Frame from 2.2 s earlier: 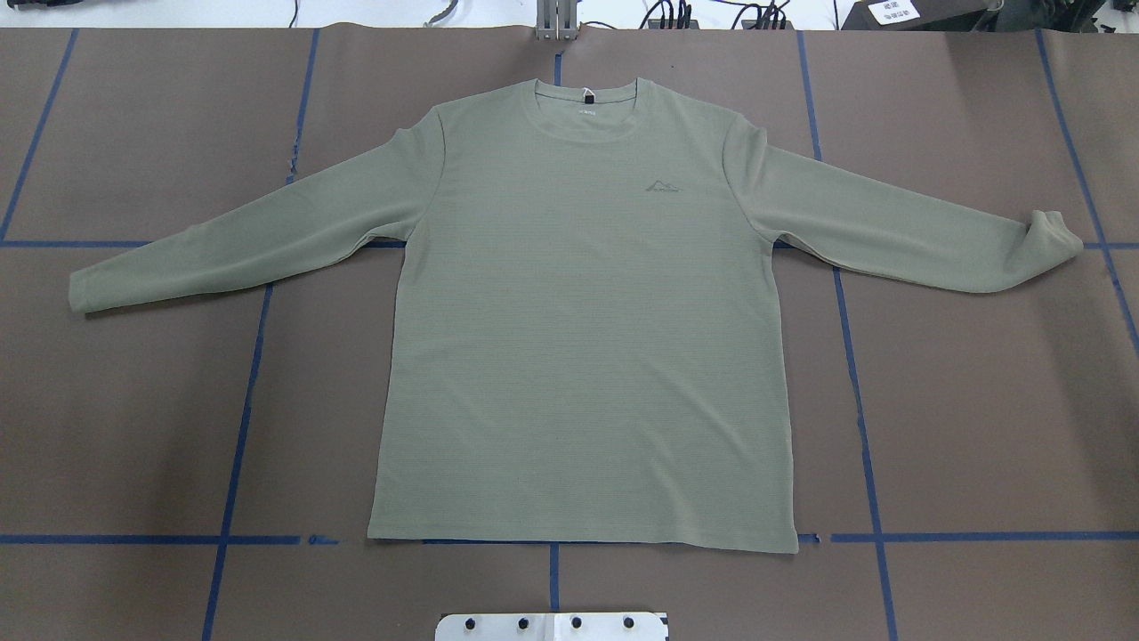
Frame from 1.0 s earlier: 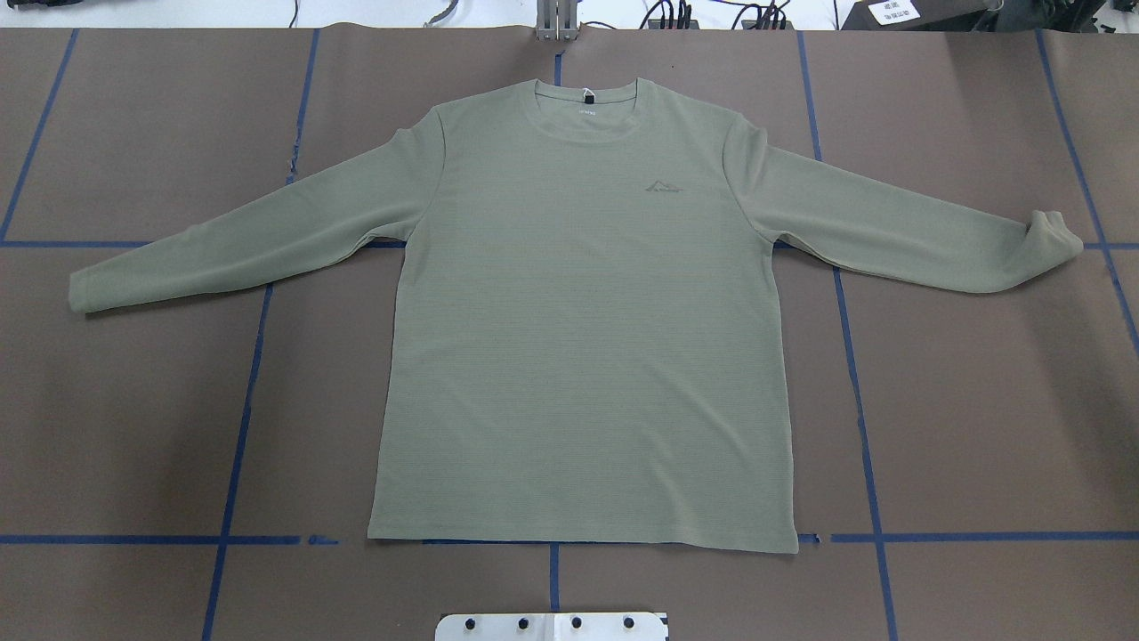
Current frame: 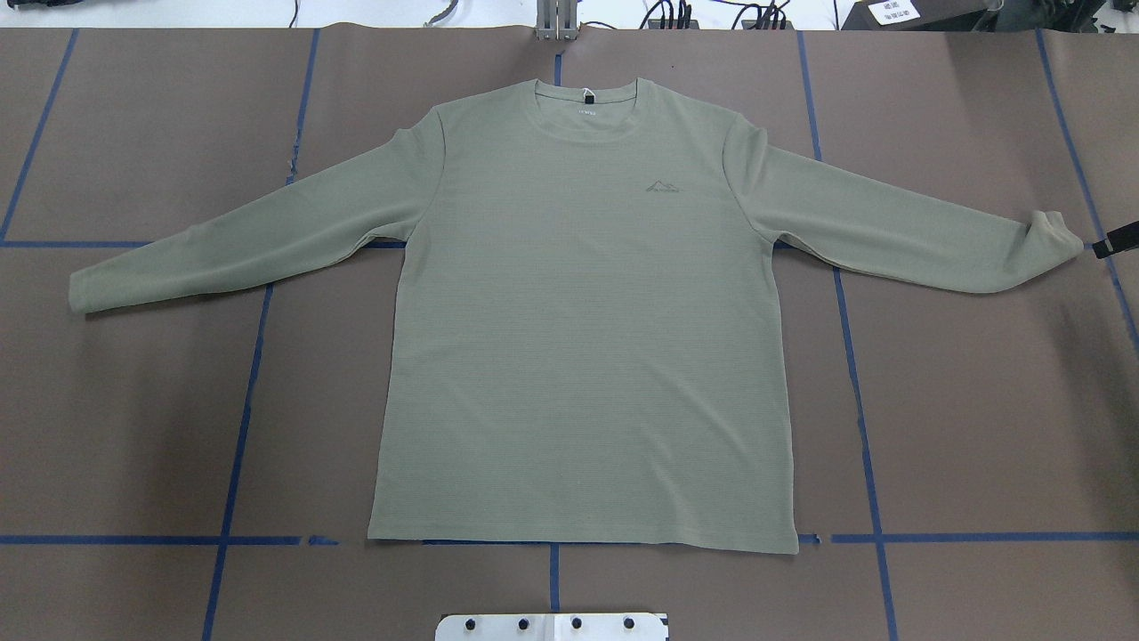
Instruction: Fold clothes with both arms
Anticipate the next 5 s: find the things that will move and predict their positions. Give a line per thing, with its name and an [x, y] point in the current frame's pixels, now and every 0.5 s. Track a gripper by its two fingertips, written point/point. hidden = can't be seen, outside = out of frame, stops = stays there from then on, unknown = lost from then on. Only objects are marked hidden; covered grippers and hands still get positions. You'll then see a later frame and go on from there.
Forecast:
green long-sleeved shirt: [580, 306] [580, 306] [580, 306] [580, 306] [580, 306] [579, 306] [575, 306] [570, 305] [564, 305] [548, 307] [540, 309]
robot's right gripper: [1097, 251]/outside [1053, 253]/[1104, 238] [1045, 253]/[1096, 239] [1039, 244]/[1089, 231] [1043, 250]/[1090, 239] [1049, 238]/[1062, 235] [1052, 228]/[1054, 227] [1014, 194]/[1016, 194] [869, 128]/[871, 129] [641, 54]/[644, 54] [447, 103]/[449, 103]

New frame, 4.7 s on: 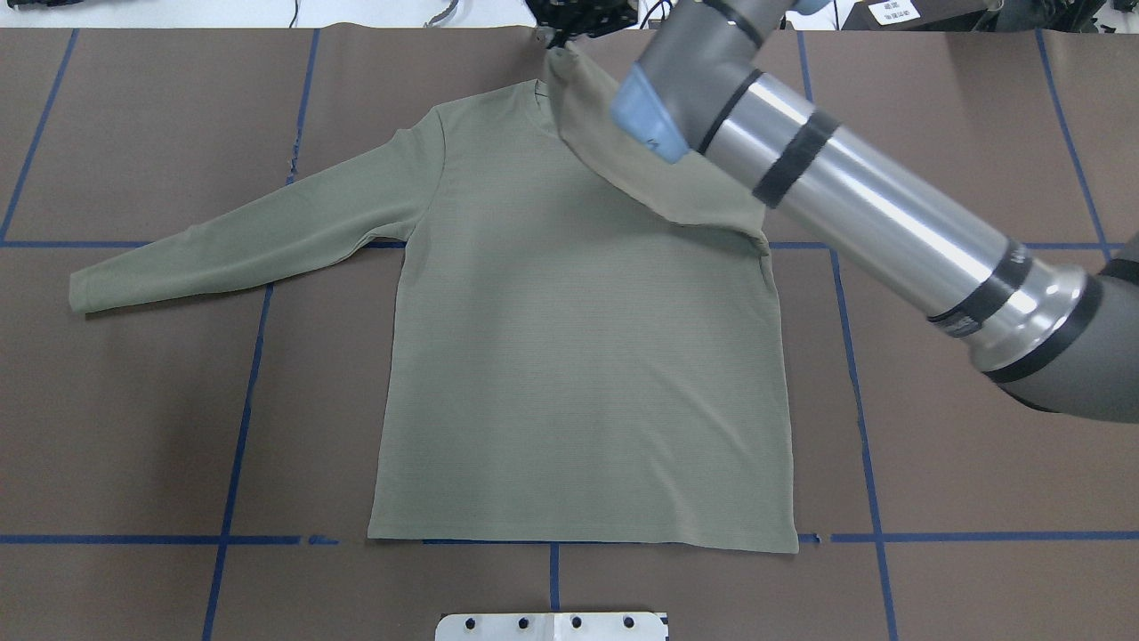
robot's left gripper: outside outside outside outside outside [32, 269]/[95, 264] [30, 282]/[94, 272] [45, 279]/[108, 269] [46, 285]/[109, 274] [43, 292]/[107, 282] [64, 309]/[124, 298]
robot's right gripper: [552, 47]/[555, 48] [439, 127]/[441, 127] [420, 157]/[426, 157] [352, 168]/[417, 171] [466, 157]/[536, 166] [694, 149]/[761, 155] [863, 178]/[932, 177] [905, 198]/[974, 196] stops

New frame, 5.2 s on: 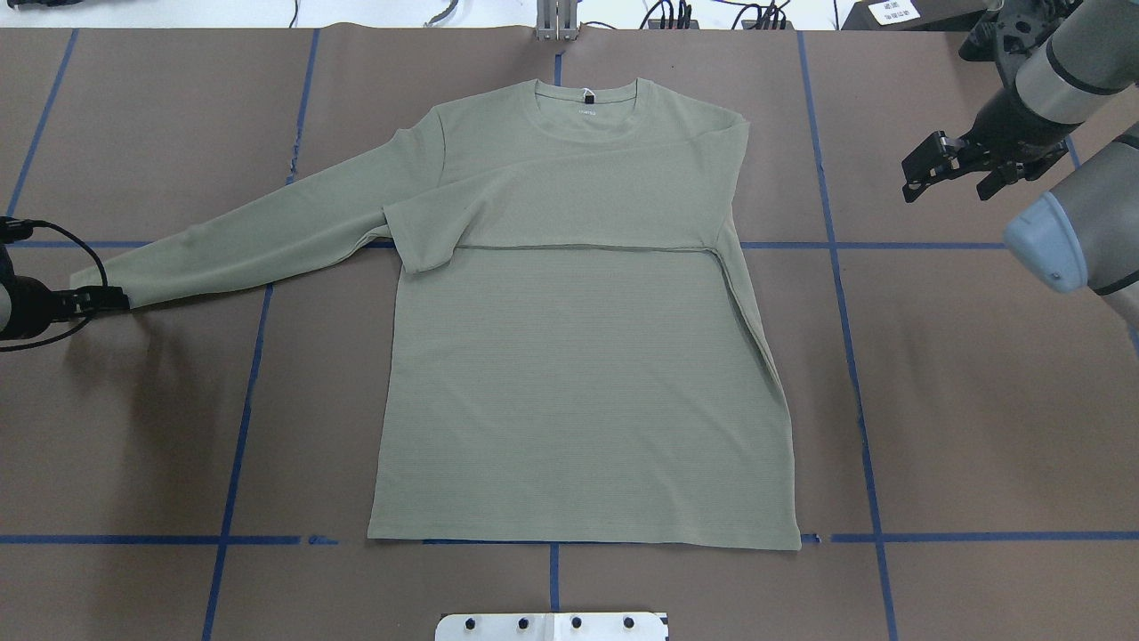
green long-sleeved shirt: [537, 313] [537, 313] [537, 313] [537, 313] [537, 313] [537, 313] [540, 313] [546, 313] [556, 314] [574, 318] [586, 322]
robot's left gripper: [67, 313]/[125, 303] [55, 322]/[112, 312] [69, 317]/[125, 307] [66, 317]/[122, 307] [73, 314]/[115, 306] [91, 307]/[104, 305] [99, 304]/[104, 303] [141, 274]/[143, 274] [257, 182]/[259, 182] [381, 104]/[383, 104] [606, 134]/[607, 133]
robot's right gripper: [907, 197]/[976, 195] [907, 195]/[975, 193] [906, 195]/[975, 193] [906, 195]/[974, 193] [906, 195]/[975, 193] [908, 195]/[976, 194] [908, 195]/[977, 193] [920, 201]/[990, 199] [993, 240]/[1066, 240] [1055, 277]/[1130, 275] [1069, 286]/outside

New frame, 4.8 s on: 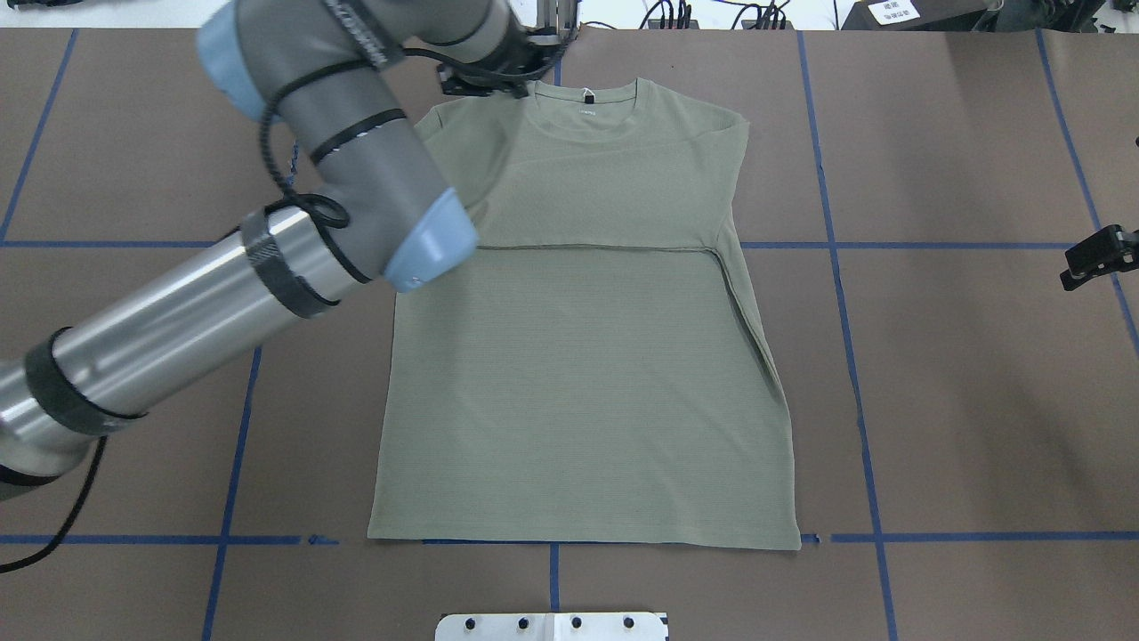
robot's left gripper: [527, 94]/[529, 93] [658, 205]/[660, 204] [696, 241]/[698, 240] [753, 264]/[771, 259] [695, 260]/[769, 252] [575, 249]/[648, 249] [431, 263]/[502, 276] [347, 283]/[418, 302] stops
robot's right gripper: [1067, 284]/outside [1070, 287]/outside [1070, 288]/outside [1064, 284]/outside [1053, 278]/[1127, 277] [1004, 275]/[1073, 280] [910, 334]/[981, 347] [798, 445]/[872, 460] [759, 491]/[830, 503] [752, 511]/[822, 520] [753, 516]/[815, 524]

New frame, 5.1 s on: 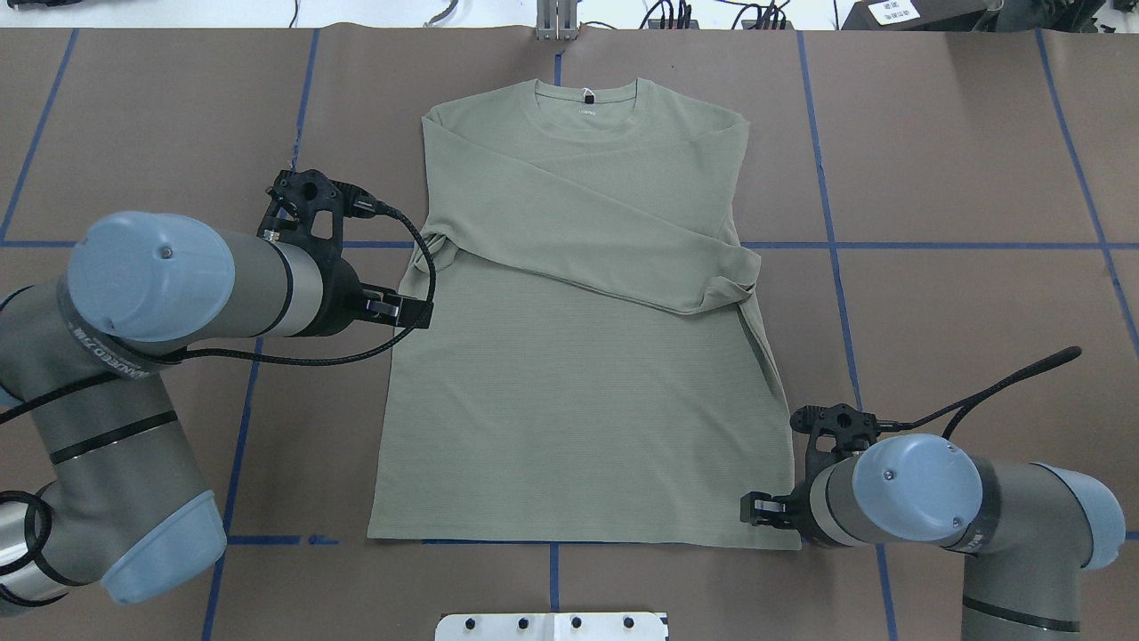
green long-sleeved shirt: [589, 324] [589, 324] [588, 323] [588, 323] [587, 322] [586, 320] [586, 320] [586, 320] [586, 319] [589, 337] [594, 361]
robot's left gripper: [352, 291]/[422, 309] [352, 290]/[422, 309] [351, 289]/[422, 308] [355, 320]/[425, 327] [382, 451]/[452, 445] [351, 489]/[420, 481] [351, 511]/[419, 504] [356, 524]/[418, 518] [377, 523]/[400, 520] [393, 533]/[396, 533] [395, 569]/[398, 569]
robot's right gripper: [754, 516]/[815, 524] [768, 519]/[802, 524] [781, 521]/[783, 522] [771, 515]/[773, 516] [769, 498]/[771, 498] [769, 488]/[771, 489] [771, 481]/[773, 481] [772, 477]/[775, 478] [774, 475]/[776, 476] [776, 474]/[779, 474] [807, 513]/[809, 513]

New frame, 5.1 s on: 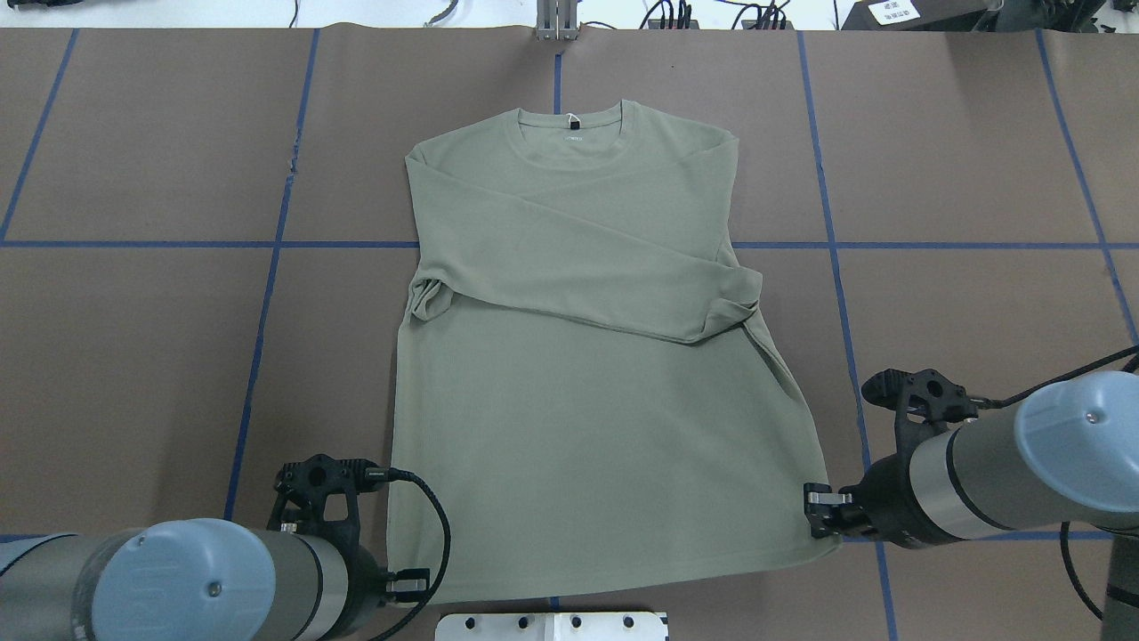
green long-sleeved shirt: [594, 365] [603, 419] [598, 359] [599, 309] [596, 289] [592, 279] [589, 276] stops
robot's left gripper: [397, 584]/[400, 584] outside [399, 519]/[402, 519] [384, 326]/[387, 326] [394, 213]/[397, 213] [408, 191]/[410, 191] [408, 187]/[410, 187] [398, 168]/[400, 167] [406, 171]/[408, 170] [409, 178]/[417, 177] [385, 179]/[443, 168]
robot's right gripper: [815, 527]/[817, 528] [858, 583]/[861, 583] [834, 420]/[837, 421] [819, 277]/[821, 278] [790, 182]/[792, 183] [772, 169]/[774, 170] [763, 167]/[765, 168] [757, 163]/[759, 164] [752, 158]/[754, 159] [748, 160]/[754, 162] [721, 163]/[773, 181]

